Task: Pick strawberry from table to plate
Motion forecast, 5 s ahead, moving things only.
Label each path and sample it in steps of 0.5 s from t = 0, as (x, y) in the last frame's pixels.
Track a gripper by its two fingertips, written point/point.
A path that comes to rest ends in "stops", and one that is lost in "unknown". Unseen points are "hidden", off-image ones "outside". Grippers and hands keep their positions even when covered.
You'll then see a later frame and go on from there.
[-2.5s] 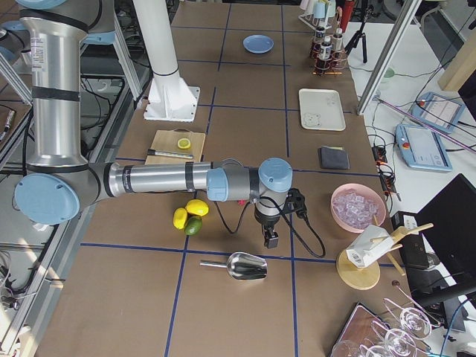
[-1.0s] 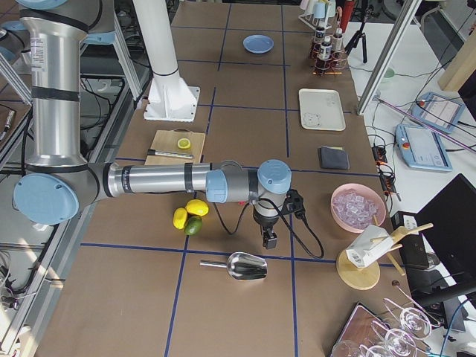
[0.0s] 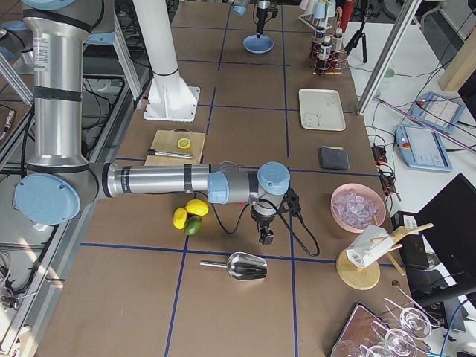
blue plate: (258, 44) (259, 48) (259, 53) (259, 59) (253, 82) (246, 105) stops
robot's left gripper: (259, 37)/(256, 41) (256, 41)/(256, 42) (256, 40)/(256, 40) (252, 67)/(252, 67) (242, 94)/(242, 94) (240, 97)/(240, 97) (238, 92)/(240, 94) (237, 89)/(240, 91) stops
robot's right gripper: (254, 217)/(262, 240) (254, 216)/(262, 239) (254, 214)/(262, 237) (253, 213)/(261, 237) (253, 214)/(260, 238) (253, 212)/(260, 236) (254, 200)/(259, 223) (253, 184)/(253, 204) (243, 190)/(242, 208) (240, 195)/(240, 208) (248, 179)/(247, 185)

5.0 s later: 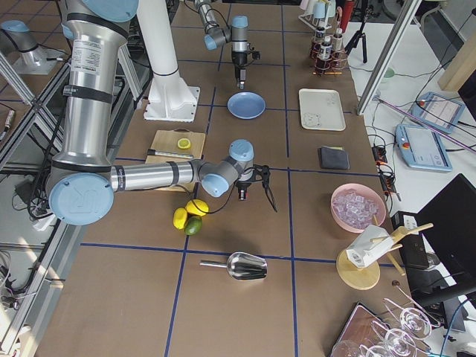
red strawberry: (242, 194) (243, 162) (245, 130) (246, 101) (246, 103) stops
robot's left gripper: (237, 88)/(240, 90) (241, 82)/(244, 83) (252, 61)/(256, 60) (255, 55)/(259, 54) (255, 55)/(259, 54) (255, 55)/(259, 54) (254, 52)/(258, 53) (257, 42)/(255, 45) (263, 19)/(257, 24) outside/(258, 6) outside
robot's right gripper: (248, 180)/(247, 186) (247, 128)/(245, 133) (243, 103)/(241, 108) (248, 100)/(246, 105) (246, 106)/(244, 110) (248, 99)/(243, 111) (251, 107)/(244, 122) (253, 155)/(251, 172) (255, 200)/(257, 222) (252, 231)/(256, 256) (251, 236)/(256, 262)

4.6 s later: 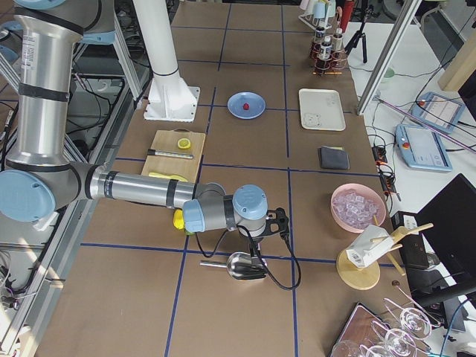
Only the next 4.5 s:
robot's right gripper: (251, 232)/(255, 258) (252, 234)/(257, 261) (261, 219)/(266, 245) (262, 212)/(267, 236) (258, 206)/(263, 230) (253, 208)/(258, 232) stops

